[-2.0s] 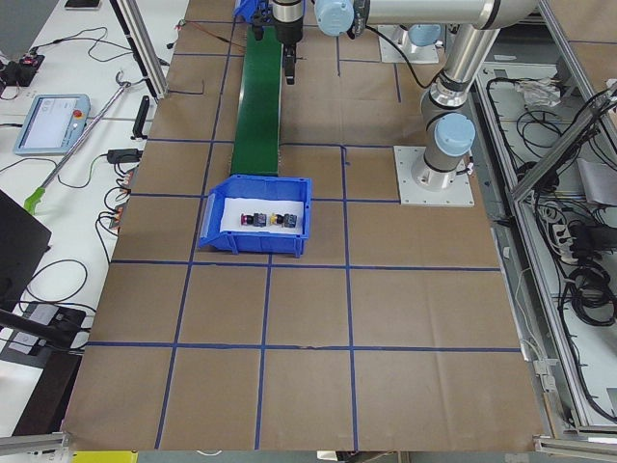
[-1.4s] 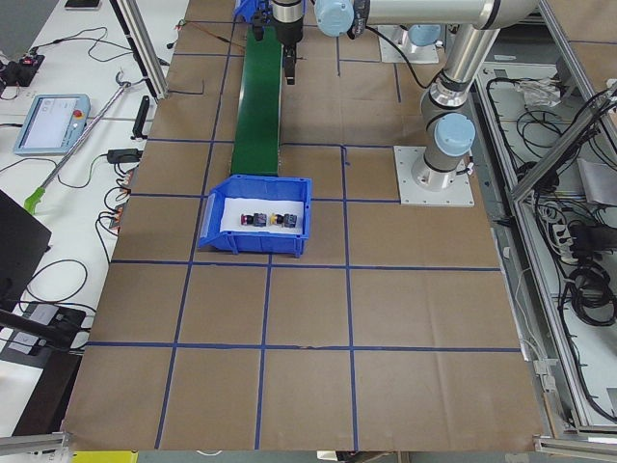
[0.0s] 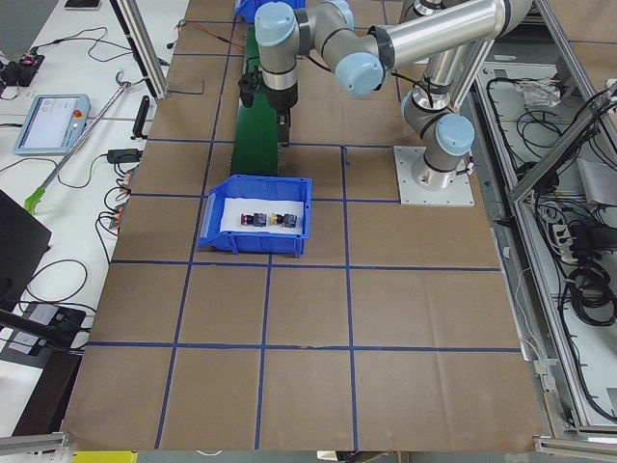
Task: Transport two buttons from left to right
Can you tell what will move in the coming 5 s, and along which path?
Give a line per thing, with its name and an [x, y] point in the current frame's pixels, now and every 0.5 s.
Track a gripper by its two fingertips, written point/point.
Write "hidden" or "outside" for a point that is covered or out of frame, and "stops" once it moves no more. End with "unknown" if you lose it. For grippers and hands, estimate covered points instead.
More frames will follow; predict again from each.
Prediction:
yellow push button: [283, 220] [283, 220] [283, 220] [283, 220] [283, 220] [283, 220] [282, 218] [279, 214] [272, 197] [255, 159] [255, 153]
robot's left gripper: [285, 147]/[286, 123] [292, 191]/[293, 164] [290, 208]/[291, 183] [288, 222]/[289, 198] [284, 231]/[285, 207] [284, 233]/[285, 210] [283, 231]/[284, 216] [279, 225]/[280, 214] [273, 206]/[273, 195] [256, 167]/[258, 156] [261, 143]/[261, 134]

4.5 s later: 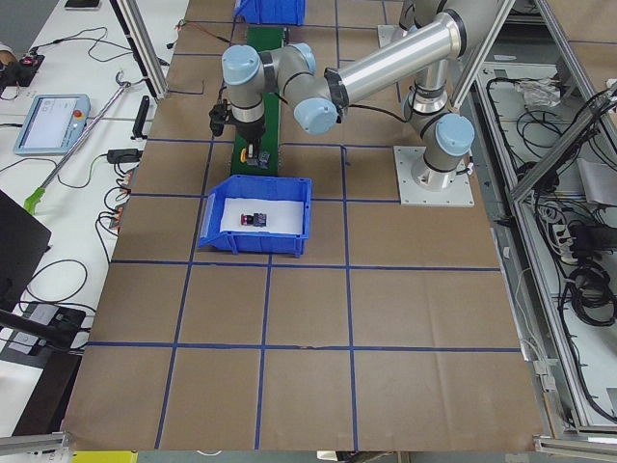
yellow push button: [255, 157] [255, 153] [256, 148] [256, 144] [256, 142] [255, 139] [255, 135] hidden hidden hidden hidden
robot's left gripper: [256, 165]/[257, 155] [261, 143]/[261, 134] [259, 152]/[258, 144] [257, 154]/[257, 146] [251, 153]/[250, 135] [253, 133]/[251, 112] [251, 136]/[251, 115] [252, 173]/[255, 149] [256, 201]/[260, 175] [255, 218]/[258, 193] [251, 228]/[255, 204]

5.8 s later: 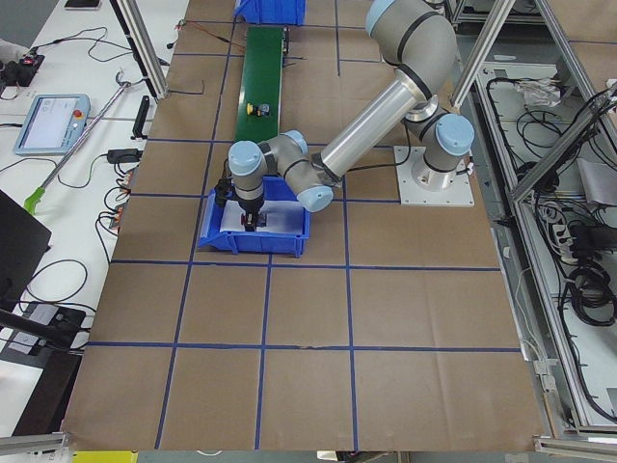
yellow push button: [257, 110] [258, 105] [258, 101] [259, 97] [259, 93] [259, 90] hidden hidden hidden hidden hidden
red push button: [254, 220] [253, 221] [251, 211] [249, 190] [247, 165] [246, 144] [252, 139] [255, 140] stops
robot's left gripper: [253, 232]/[256, 209] [254, 228]/[256, 216] [251, 221]/[252, 211] [249, 197]/[251, 186] [245, 168]/[248, 158] [246, 145]/[249, 136] [253, 135]/[256, 126] [255, 149]/[257, 141] [257, 155]/[259, 147] [251, 157]/[256, 142] [243, 141]/[250, 121]

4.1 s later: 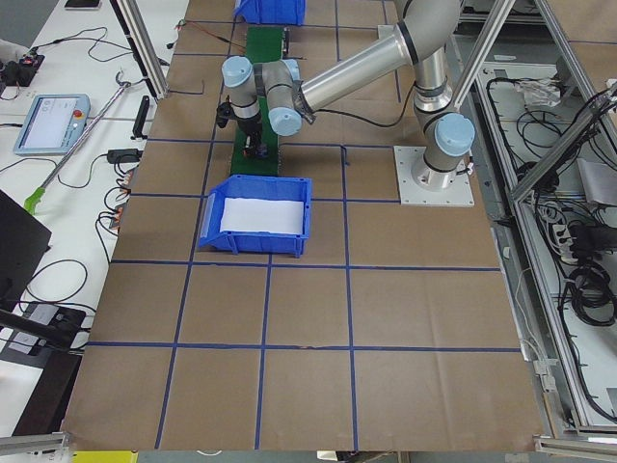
yellow push button: hidden hidden hidden [261, 64] [262, 60] [262, 56] [262, 53] [263, 50] [263, 47] hidden hidden
red push button: [255, 150] [255, 147] [255, 144] [256, 139] [256, 134] [256, 130] [256, 126] [257, 121] [257, 117] [257, 113] [258, 108]
robot's left gripper: [257, 156]/[259, 147] [249, 156]/[255, 139] [243, 135]/[251, 115] [259, 98]/[266, 78] [280, 86]/[286, 67] [286, 88]/[289, 68] stops
robot's right gripper: outside outside outside outside [272, 13]/outside [258, 28]/[261, 15] [258, 35]/[260, 24] [260, 42]/[262, 31] [262, 47]/[265, 35] [263, 48]/[265, 36] [263, 32]/[264, 26]

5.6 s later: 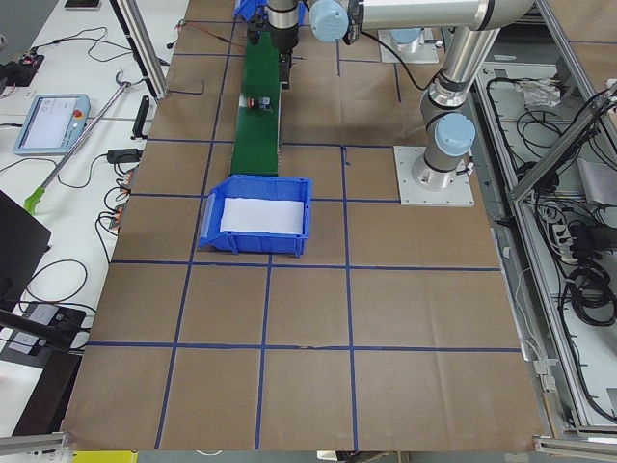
red push button: [258, 102] [259, 99] [259, 95] [259, 91] [260, 87] [260, 83] [261, 79] [261, 75] [261, 71] [261, 67] [262, 63]
robot's right gripper: outside outside outside [288, 7]/[288, 2] [288, 7]/outside outside outside outside outside outside [269, 2]/outside

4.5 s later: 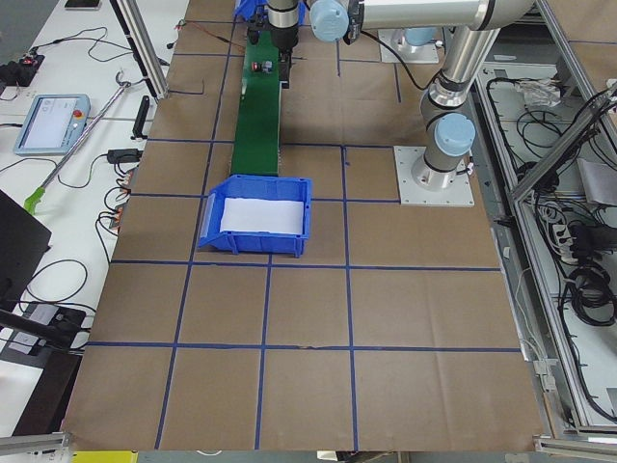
red push button: [261, 67] [262, 63] [262, 59] [262, 55] [263, 51] [263, 47] [263, 43] [263, 39] [263, 37] hidden hidden
robot's right gripper: outside [269, 2]/outside [266, 15]/[269, 1] [259, 24]/[262, 12] [260, 34]/[263, 22] [263, 43]/[266, 30] [264, 48]/[267, 36] [265, 48]/[267, 39] [263, 20]/[264, 14] outside outside

